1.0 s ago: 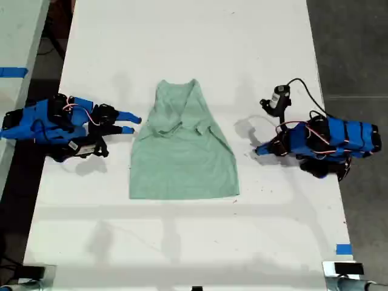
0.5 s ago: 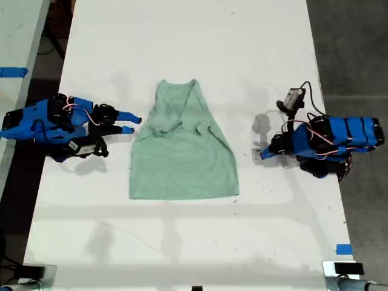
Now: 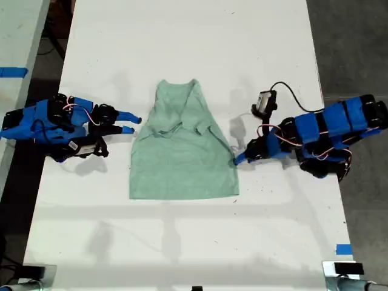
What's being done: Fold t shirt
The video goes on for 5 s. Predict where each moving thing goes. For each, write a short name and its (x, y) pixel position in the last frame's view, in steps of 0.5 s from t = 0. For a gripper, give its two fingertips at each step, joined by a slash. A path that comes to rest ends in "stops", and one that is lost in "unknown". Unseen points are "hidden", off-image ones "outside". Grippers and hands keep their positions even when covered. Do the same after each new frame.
robot's right gripper: (244, 159)/(253, 160) (231, 164)/(237, 164) (224, 160)/(225, 160) (192, 167)/(193, 167) (187, 170)/(201, 164) (217, 156)/(231, 152) (239, 159)/(244, 158) (258, 161)/(260, 161) (255, 160)/(257, 159) stops

